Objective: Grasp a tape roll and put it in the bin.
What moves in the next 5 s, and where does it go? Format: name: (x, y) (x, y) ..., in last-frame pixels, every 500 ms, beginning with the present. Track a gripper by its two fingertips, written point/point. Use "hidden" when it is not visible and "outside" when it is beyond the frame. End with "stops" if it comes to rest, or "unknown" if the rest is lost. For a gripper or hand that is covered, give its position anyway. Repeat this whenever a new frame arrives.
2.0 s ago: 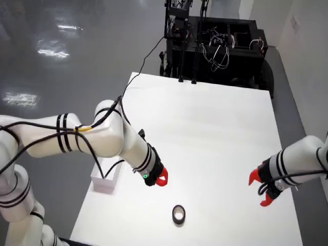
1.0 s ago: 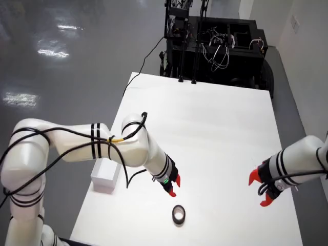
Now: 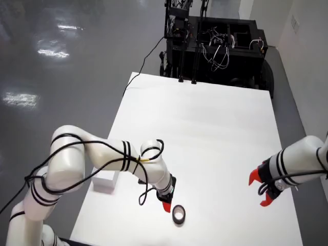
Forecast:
black tape roll: (179, 215) (179, 215) (179, 215) (179, 215) (179, 213) (178, 206) (168, 187) (144, 158) (117, 140) (108, 146) (106, 150)
gripper: (174, 190)/(168, 212) (178, 205)/(172, 227) (180, 209)/(174, 231) (182, 209)/(176, 229) (179, 218)/(179, 219) (177, 218)/(177, 219) (171, 193)/(171, 193) (142, 159)/(142, 159) (118, 146)/(118, 146) (109, 151)/(109, 151) (109, 155)/(109, 156)

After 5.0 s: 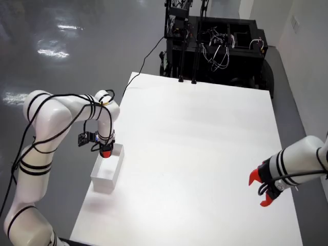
black tape roll: (106, 150) (109, 166) (109, 172) hidden hidden hidden hidden hidden (109, 173) stops
gripper: (109, 155)/(109, 156) (111, 153)/(111, 160) (113, 158)/(113, 158) (122, 151)/(122, 151) (137, 163)/(137, 164) (145, 185)/(145, 185) (144, 201)/(144, 202) (140, 205)/(140, 205) (143, 185)/(143, 185) (144, 171)/(144, 171) (147, 184)/(147, 184)

